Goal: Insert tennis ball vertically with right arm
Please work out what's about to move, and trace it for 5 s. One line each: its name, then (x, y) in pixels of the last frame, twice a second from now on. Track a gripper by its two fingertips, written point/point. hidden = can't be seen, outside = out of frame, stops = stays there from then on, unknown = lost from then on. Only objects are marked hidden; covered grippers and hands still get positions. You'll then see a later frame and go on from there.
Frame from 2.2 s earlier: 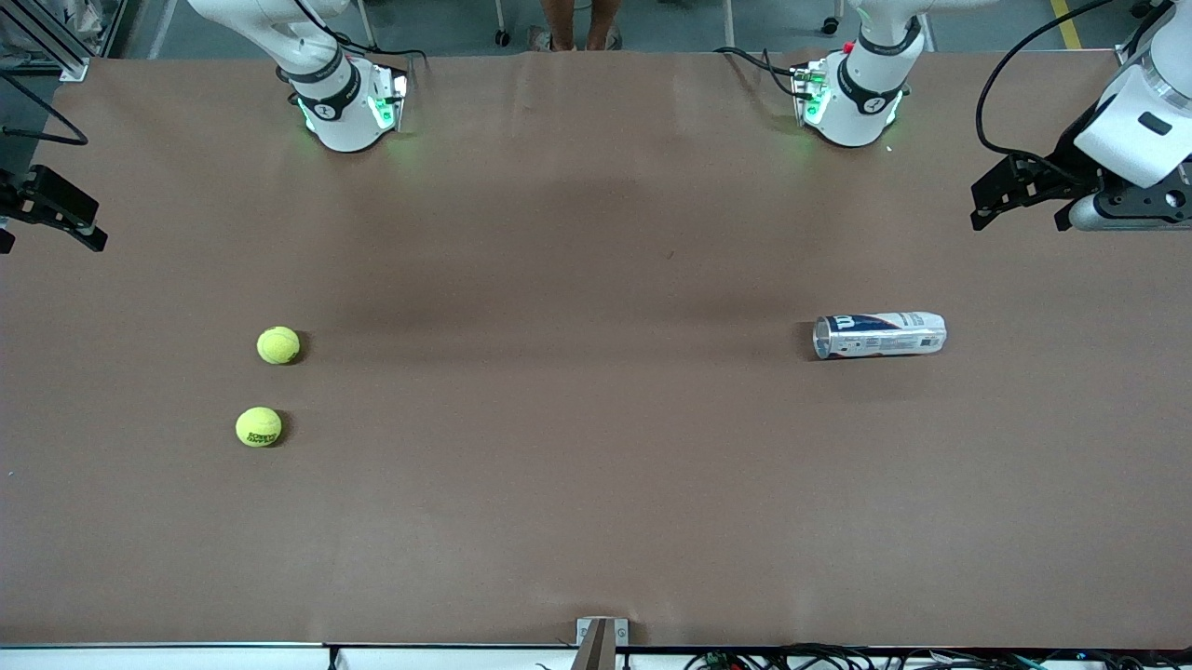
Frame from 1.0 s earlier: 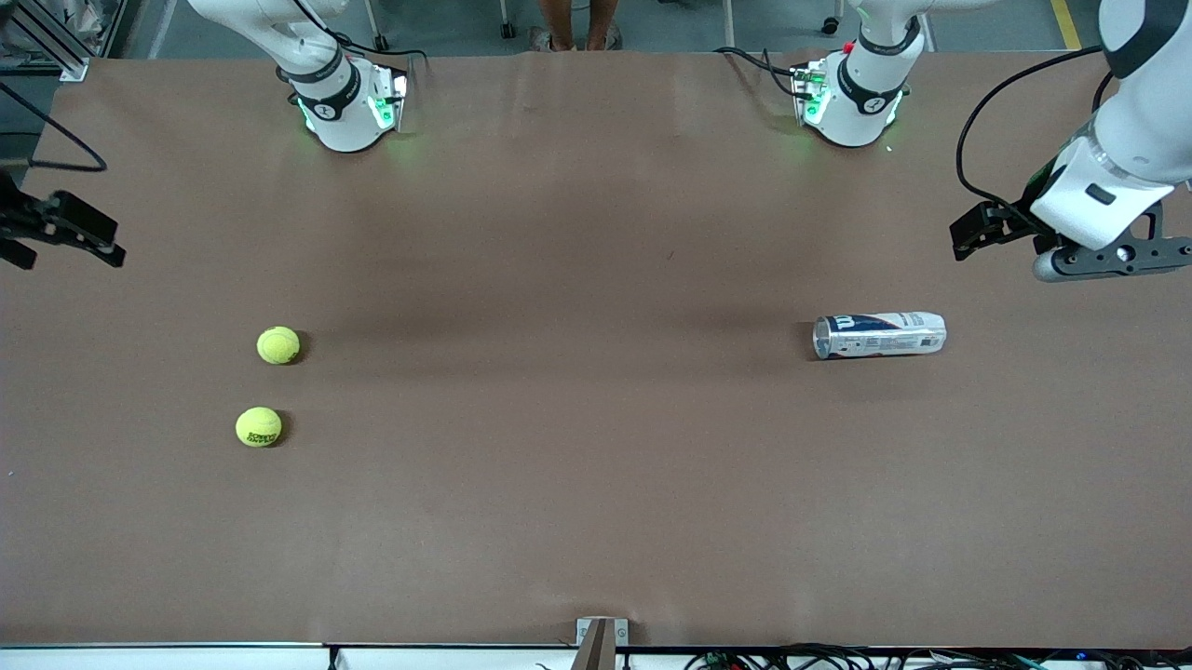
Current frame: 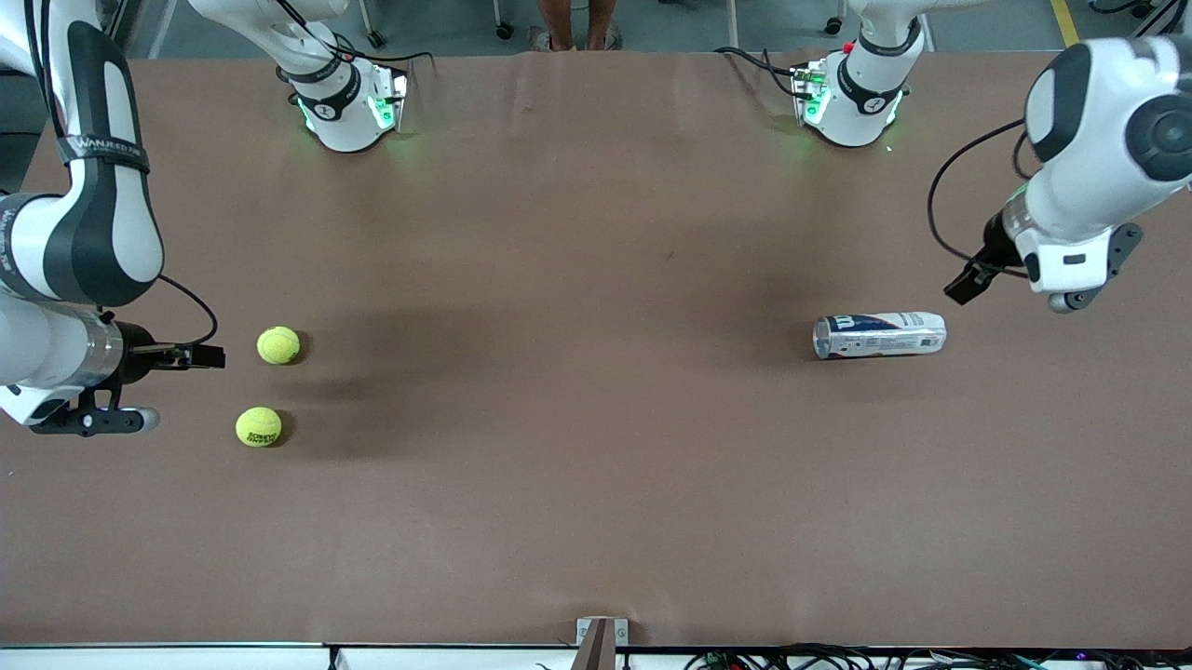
yellow tennis ball: (259, 426) (259, 426) (259, 426) (259, 426) (259, 426) (259, 426) (259, 426) (259, 426) (259, 426) (256, 423) (303, 371)
clear tennis ball can: (879, 335) (879, 335) (879, 335) (879, 335) (879, 335) (879, 335) (873, 338) (831, 348) (759, 359) (670, 364) (605, 360)
robot's left gripper: (953, 291)/(990, 246) (921, 341)/(930, 289) (891, 350)/(891, 300) (883, 351)/(886, 304) (892, 354)/(893, 308) (889, 356)/(889, 313) (888, 355)/(888, 322) (843, 371)/(842, 338) (768, 382)/(771, 348) (678, 394)/(684, 359) (606, 380)/(613, 344)
robot's right gripper: (158, 361)/(220, 360) (160, 373)/(221, 373) (183, 400)/(241, 400) (197, 418)/(251, 419) (211, 422)/(263, 422) (218, 426)/(270, 427) (227, 426)/(277, 427) (234, 426)/(278, 426) (242, 427)/(277, 427) (241, 427)/(277, 426) (252, 374)/(294, 373)

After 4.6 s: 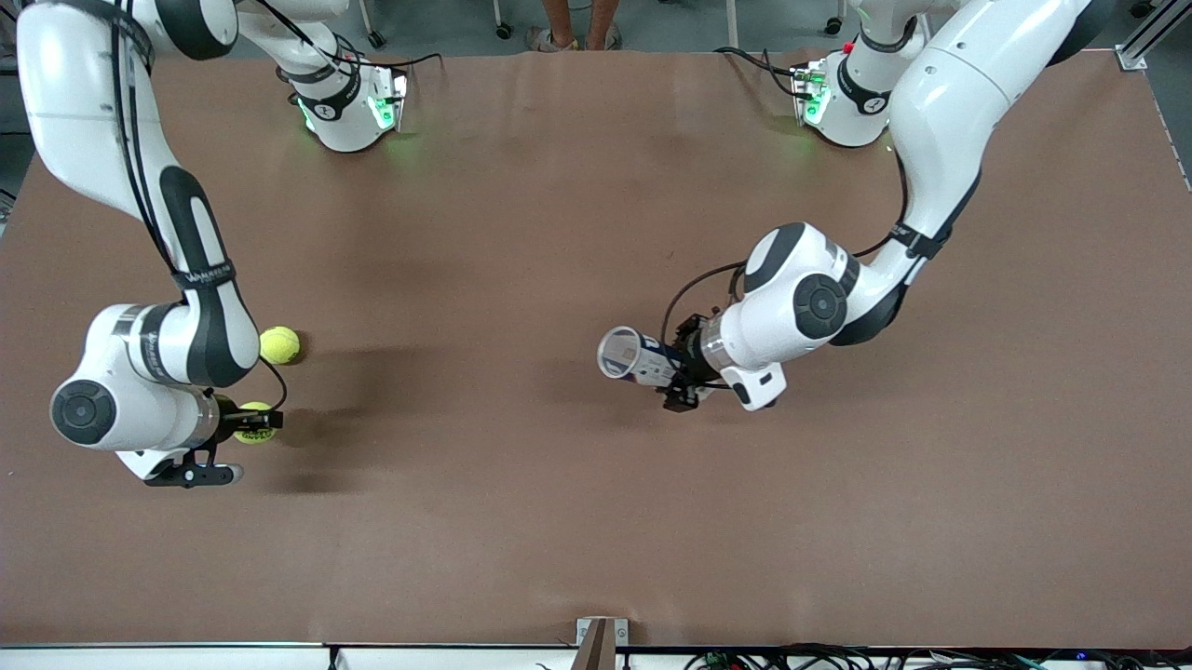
yellow tennis ball: (255, 423) (317, 356) (390, 314) (444, 310) (466, 316) (480, 320) (494, 323) (505, 329) (514, 334) (521, 339) (524, 341)
clear tennis ball can: (650, 365) (592, 359) (558, 356) (539, 350) (523, 342) stops
robot's left gripper: (660, 391)/(666, 356) (595, 380)/(601, 345) (561, 383)/(565, 348) (538, 384)/(541, 350) (521, 370)/(525, 339) stops
robot's right gripper: (238, 423)/(275, 422) (268, 356)/(312, 357) (399, 295)/(441, 303) (437, 305)/(477, 315) (466, 305)/(507, 315) (477, 317)/(515, 328) (482, 319)/(520, 330) (485, 317)/(528, 329) (475, 318)/(529, 334) (363, 323)/(423, 335) (244, 337)/(299, 338)

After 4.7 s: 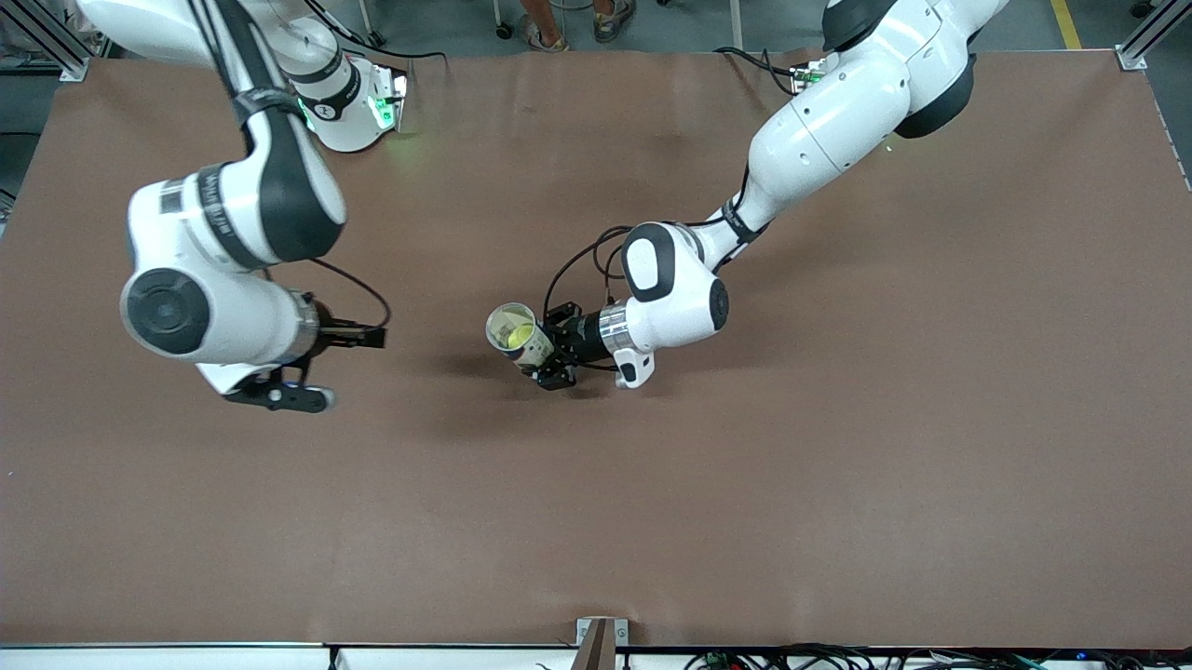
yellow tennis ball: hidden hidden (277, 344) (277, 344) (277, 344) (277, 344) (277, 344) (275, 335) (281, 319) (395, 302) (462, 303)
robot's right gripper: (318, 329)/(378, 337) (232, 332)/(284, 332) (240, 333)/(290, 333) (232, 337)/(281, 339) (244, 344)/(291, 345) (250, 345)/(297, 346) (258, 344)/(297, 345) (263, 340)/(296, 341) (250, 321)/(289, 319) (383, 290)/(425, 298) (457, 301)/(496, 314)

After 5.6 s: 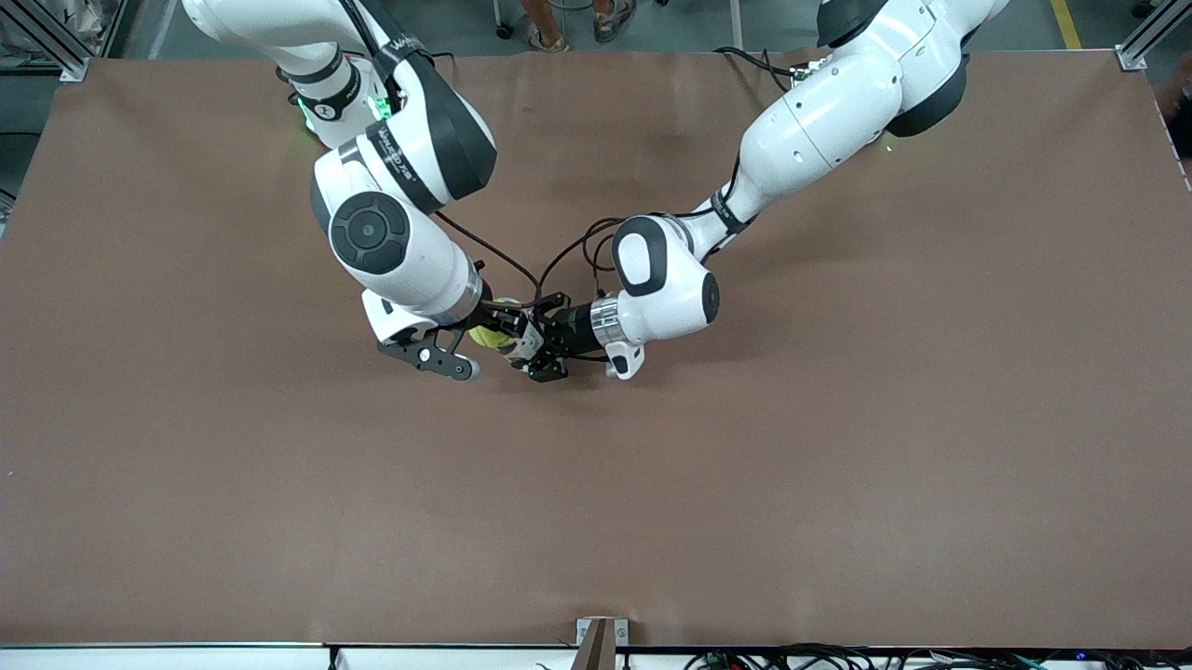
yellow tennis ball: (492, 326) (499, 322) (503, 325) (510, 326) (515, 323) (527, 326) (536, 329) stops
clear tennis ball can: (516, 337) (514, 335) (514, 334) (515, 332) (517, 330) (528, 333) (536, 335) stops
robot's left gripper: (513, 365)/(516, 328) (511, 363)/(514, 325) (512, 364)/(514, 326) (514, 366)/(516, 328) (513, 361)/(516, 324) (524, 362)/(526, 326) (533, 364)/(535, 328) (536, 365)/(538, 325) (552, 371)/(553, 326) (560, 374)/(561, 328) (600, 384)/(611, 345)
robot's right gripper: (475, 317)/(512, 329) (481, 312)/(519, 323) (467, 307)/(521, 324) (367, 282)/(427, 298) (251, 241)/(316, 253) (128, 231)/(195, 237) (77, 242)/(149, 245) (48, 243)/(124, 246) (39, 246)/(116, 249) stops

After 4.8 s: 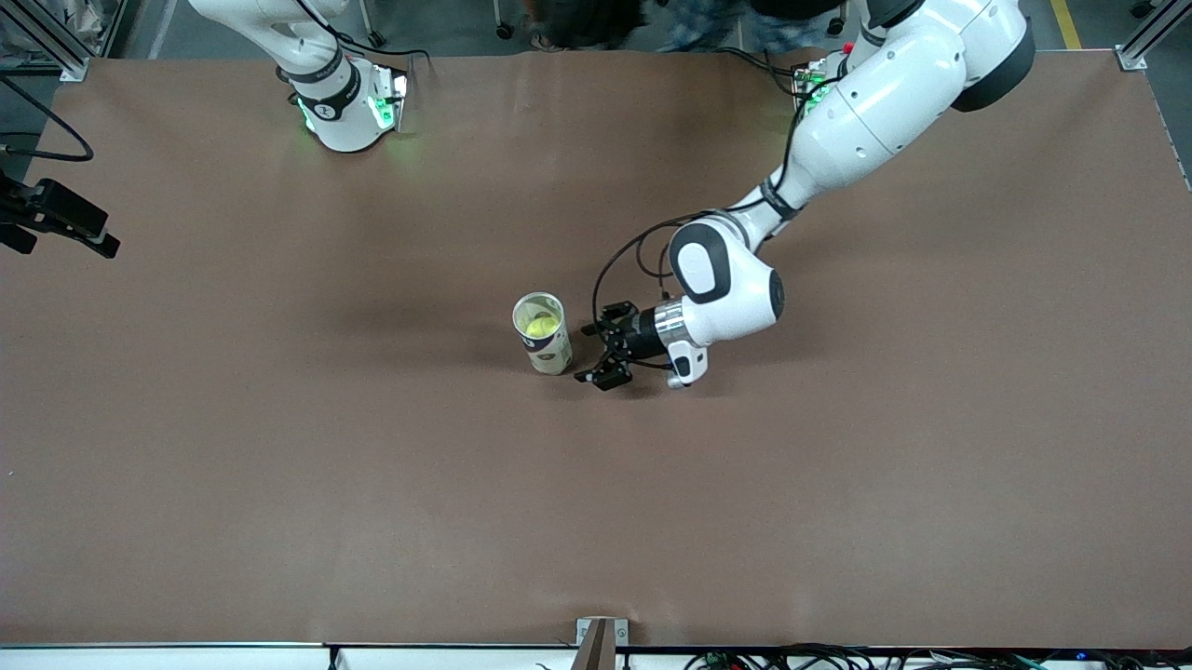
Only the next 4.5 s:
robot's left gripper: (576, 377)/(581, 334) (667, 405)/(687, 372) (793, 429)/(831, 401) (857, 407)/(908, 387) (944, 332)/(1010, 322) (995, 282)/(1071, 279) (978, 252)/(1056, 256) (987, 234)/(1066, 236) (989, 199)/(1068, 200) (996, 188)/(1076, 188)

